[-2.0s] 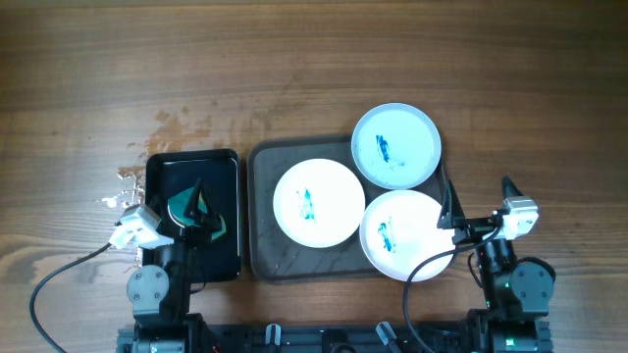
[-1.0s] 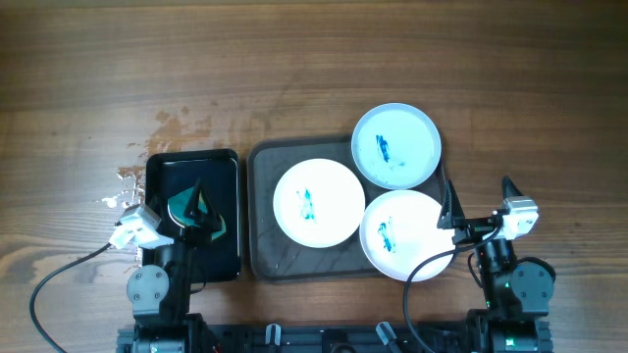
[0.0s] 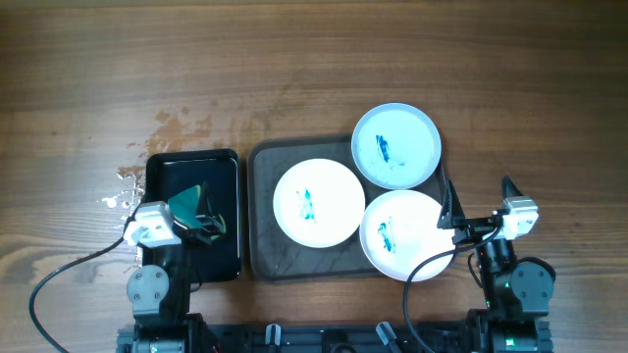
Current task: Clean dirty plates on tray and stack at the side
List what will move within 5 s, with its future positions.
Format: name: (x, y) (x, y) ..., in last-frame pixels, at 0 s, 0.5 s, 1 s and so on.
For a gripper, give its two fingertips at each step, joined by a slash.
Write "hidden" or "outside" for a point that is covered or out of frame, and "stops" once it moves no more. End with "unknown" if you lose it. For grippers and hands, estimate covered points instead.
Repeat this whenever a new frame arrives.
robot's left gripper: (152, 192)/(202, 185) (152, 192)/(204, 185) (162, 190)/(208, 177) (178, 195)/(220, 169) (186, 196)/(227, 169) (186, 192)/(227, 166) (185, 187)/(224, 162) (169, 206)/(210, 184) (178, 217)/(205, 192) (183, 213)/(208, 200) (187, 232)/(211, 220)
robot's right gripper: (449, 182)/(501, 178) (449, 182)/(501, 178) (449, 182)/(501, 178) (449, 182)/(501, 178) (449, 182)/(501, 178) (443, 181)/(495, 172) (426, 142)/(470, 152) (380, 156)/(423, 152) (375, 154)/(417, 151) stops

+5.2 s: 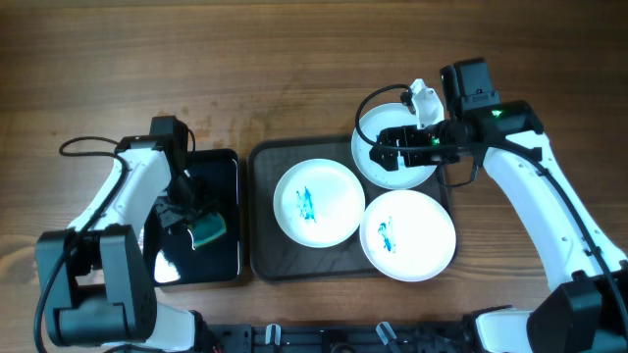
green and yellow sponge: (197, 217) (197, 217) (196, 215) (196, 215) (186, 200) (172, 182) (162, 172) stops
robot's left gripper: (189, 228)/(213, 216) (197, 218)/(199, 217) (198, 215)/(198, 215) (200, 215)/(200, 215) (197, 193)/(197, 193) (194, 181)/(194, 181) (172, 187)/(172, 187) stops
robot's right gripper: (372, 156)/(413, 151) (372, 156)/(412, 151) (372, 156)/(412, 151) (372, 156)/(412, 151) (372, 156)/(412, 151) (372, 155)/(412, 150) (371, 153)/(411, 148) (369, 140)/(410, 136) (359, 179)/(391, 180) (348, 189)/(376, 188) (354, 192)/(370, 192)

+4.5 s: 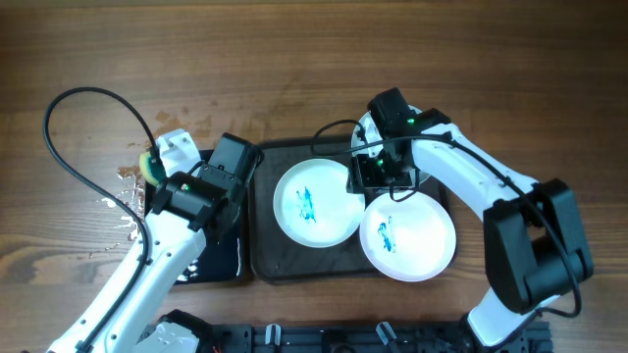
green and yellow sponge: (159, 171) (159, 171) (159, 171) (167, 170) (216, 170) (284, 183) (306, 191) (308, 191) (284, 192) (321, 183) (311, 181)
white plate: (319, 203) (319, 203) (318, 203) (317, 201) (314, 198) (306, 194) (305, 191) (306, 191) stops
robot's left gripper: (173, 185)/(173, 185) (173, 185)/(173, 185) (173, 185)/(173, 185) (177, 185)/(177, 185) (231, 179)/(231, 179) (280, 179)/(280, 179) (304, 198)/(305, 198) (310, 201)/(310, 201) (274, 201)/(274, 201) (318, 183)/(318, 183) (302, 184)/(302, 184)
robot's right gripper: (349, 190)/(375, 189) (354, 192)/(370, 192) (355, 196)/(364, 196) (358, 196)/(358, 196) (357, 195)/(358, 195) (344, 192)/(344, 192) (346, 189)/(347, 189) (347, 191)/(348, 191) (346, 193)/(347, 193) (352, 191)/(353, 191) (352, 192)/(353, 192)

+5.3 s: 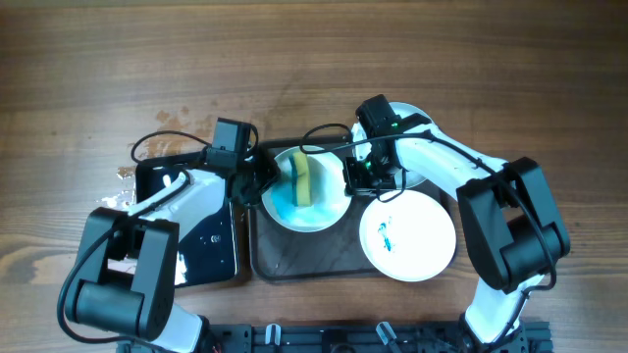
green and yellow sponge: (299, 179) (299, 181) (320, 199) (322, 197) (324, 196) (327, 194) (328, 194) (329, 194) (329, 194) (329, 195) (325, 198)
white plate: (306, 188) (306, 191) (308, 198) stops
robot's left gripper: (276, 175)/(276, 175) (277, 172)/(277, 172) (322, 174)/(322, 174) (297, 155)/(302, 152) (304, 178)/(312, 172) (324, 199)/(333, 194) (323, 182)/(335, 177) (312, 193)/(325, 187) (313, 192)/(323, 188) (319, 194)/(327, 191) (316, 198)/(316, 198)

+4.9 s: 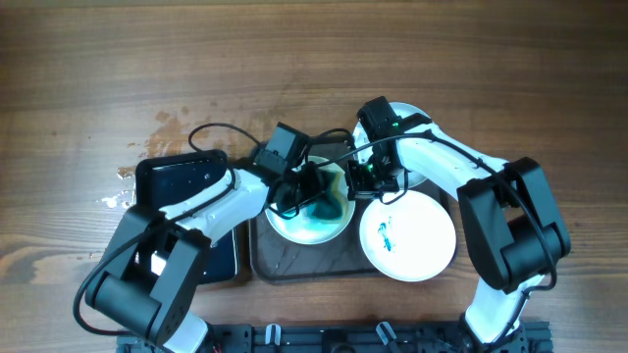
green and yellow sponge: (330, 196) (304, 205) (281, 215) (305, 203) (301, 199) (296, 195) (263, 192) (211, 190) (177, 187) (171, 182) (171, 181)
white plate: (310, 200) (309, 202) (305, 206) (313, 198) (313, 198) (313, 199) (313, 199) (312, 198) (310, 193) (304, 179) (308, 170)
robot's left gripper: (322, 194)/(322, 194) (290, 207)/(290, 207) (268, 219)/(268, 219) (303, 202)/(303, 202) (327, 201)/(327, 201) (306, 188)/(306, 188) (211, 192)/(211, 192) (154, 191)/(154, 191) (153, 168)/(153, 168) (150, 170)/(150, 170) (155, 172)/(155, 172)
robot's right gripper: (352, 199)/(352, 199) (351, 199)/(351, 199) (347, 201)/(348, 201) (354, 198)/(355, 198) (354, 198)/(355, 198) (354, 198)/(354, 198) (354, 197)/(354, 197) (353, 197)/(354, 197) (350, 176)/(351, 176) (350, 150)/(350, 150) (343, 145)/(343, 144)

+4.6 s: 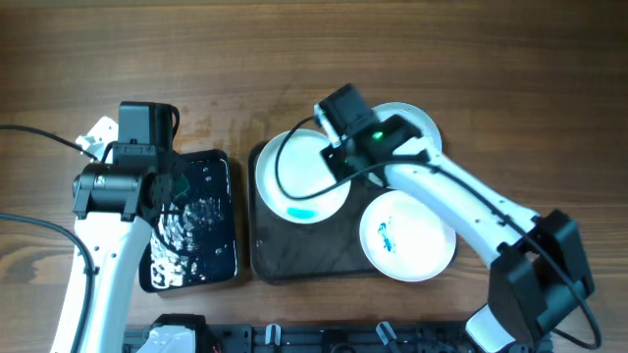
white plate: (303, 176) (310, 168) (316, 160) (326, 154) (323, 156) (330, 141) (467, 105) (548, 102) (539, 123) (536, 131) (536, 131)
robot's right gripper: (342, 155)/(342, 155) (350, 125)/(350, 125) (382, 119)/(382, 119) (344, 138)/(344, 137) (338, 127)/(339, 126) (342, 145)/(342, 145) (526, 104)/(526, 104) (581, 150)/(581, 150) (560, 158)/(574, 175) (442, 114)/(464, 118) (419, 120)/(438, 120)

